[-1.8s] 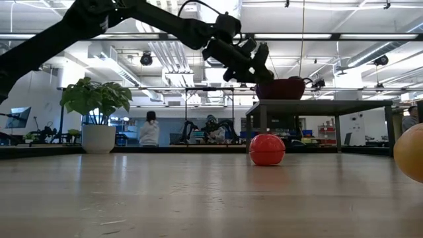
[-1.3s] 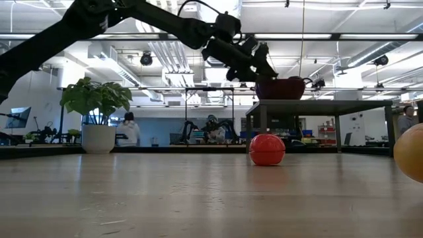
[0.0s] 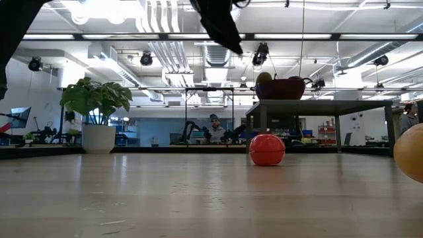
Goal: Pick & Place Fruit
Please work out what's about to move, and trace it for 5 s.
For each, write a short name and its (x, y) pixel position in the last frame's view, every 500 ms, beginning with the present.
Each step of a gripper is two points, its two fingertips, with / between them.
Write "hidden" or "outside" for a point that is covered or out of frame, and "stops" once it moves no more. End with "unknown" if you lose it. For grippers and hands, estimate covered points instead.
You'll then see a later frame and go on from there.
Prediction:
red toy tomato: (267, 149) (267, 149) (267, 149) (267, 149) (267, 149) (267, 149) (277, 126) (293, 86) (303, 41) (303, 12) (300, 2)
robot's left gripper: (239, 53)/(237, 42) (251, 95)/(245, 91) (264, 109)/(262, 106) (269, 130)/(267, 130) (270, 149)/(271, 155) (268, 157)/(270, 164) (271, 157)/(275, 157) (291, 123)/(294, 101) (318, 55)/(315, 18) (315, 24)/outside (319, 6)/outside
robot's right gripper: outside outside outside outside outside outside outside outside outside/(326, 2) outside outside

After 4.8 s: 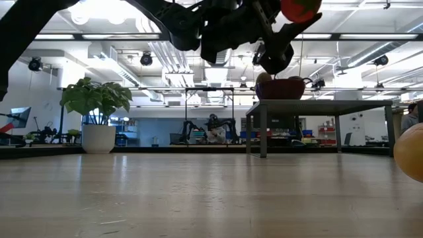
red toy tomato: (301, 4) (300, 0) (300, 0) (302, 0) (301, 8) (296, 26) (290, 45) (284, 61) (279, 74) hidden hidden
robot's left gripper: (317, 13)/outside (319, 5)/outside (319, 5)/outside (321, 7)/outside (288, 24)/outside (270, 49)/(262, 14) (265, 42)/(257, 9) stops
robot's right gripper: outside outside outside outside (309, 0)/(300, 3) (302, 10)/(300, 14) (290, 36)/(292, 40) (280, 66)/(283, 68) (273, 74)/(277, 75) (277, 79)/(282, 80) (277, 81)/(283, 82)

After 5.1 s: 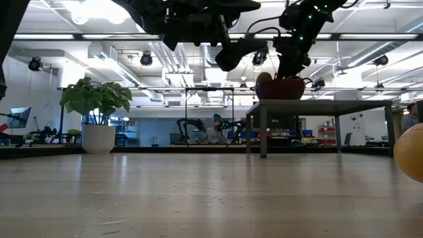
yellow-orange mango: (416, 153) (416, 153) (416, 153) (416, 153) (416, 153) (416, 153) (416, 153) (417, 149) (418, 117) (389, 43) (336, 4)
robot's left gripper: (265, 43)/(259, 6) (265, 43)/(259, 6) (268, 41)/(259, 8) (258, 62)/(252, 33) (250, 73)/(248, 44) (248, 77)/(246, 47) stops
robot's right gripper: (277, 80)/(284, 82) (275, 44)/(279, 47) outside/(297, 6) outside outside/(382, 4) outside outside outside outside outside/(421, 67) (328, 8)/(328, 21)

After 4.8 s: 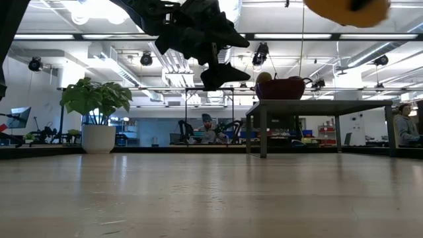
yellow-orange mango: (346, 4) (317, 5) (302, 26) (288, 48) (281, 64) (286, 69) (290, 70) stops
robot's left gripper: (247, 77)/(247, 46) (248, 77)/(247, 46) (248, 77)/(247, 46) (248, 76)/(248, 45) (249, 75)/(248, 44) (249, 75)/(248, 43) (250, 74)/(249, 42) (250, 74)/(249, 42) (250, 74)/(249, 42) (251, 70)/(249, 40) (200, 44)/(198, 26)
robot's right gripper: (355, 12)/(345, 25) (307, 8)/(315, 20) (288, 29)/(299, 38) (273, 50)/(286, 57) (271, 69)/(285, 74) (277, 73)/(292, 78) (279, 74)/(293, 78) (278, 73)/(296, 77) (280, 56)/(295, 59) (298, 29)/(308, 34) (336, 13)/(350, 24)

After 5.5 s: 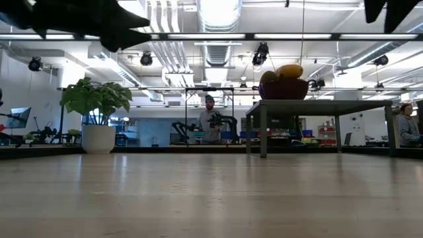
grey knife: hidden hidden hidden hidden hidden hidden hidden hidden (400, 44) (383, 32) (382, 71)
robot's left gripper: (152, 37)/(151, 22) (138, 53)/(134, 43) (129, 70)/(125, 65) (121, 87)/(116, 85) (119, 94)/(114, 92) (118, 96)/(114, 92) stops
robot's right gripper: (373, 23)/(390, 32) outside outside outside outside outside outside outside outside (406, 24)/(408, 25) (391, 71)/(394, 71)

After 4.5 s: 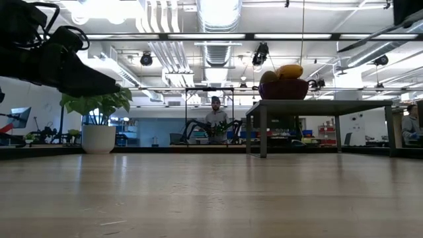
grey knife: (383, 32) (382, 71) (348, 83) (338, 99) stops
robot's right gripper: (406, 24)/(408, 25) (391, 71)/(394, 71) (355, 83)/(356, 83) (346, 97)/(348, 97) (339, 101)/(346, 101) (333, 64)/(344, 66) outside (272, 7)/(272, 9) (316, 43)/(314, 46) (328, 61)/(323, 66) (327, 67)/(321, 74)

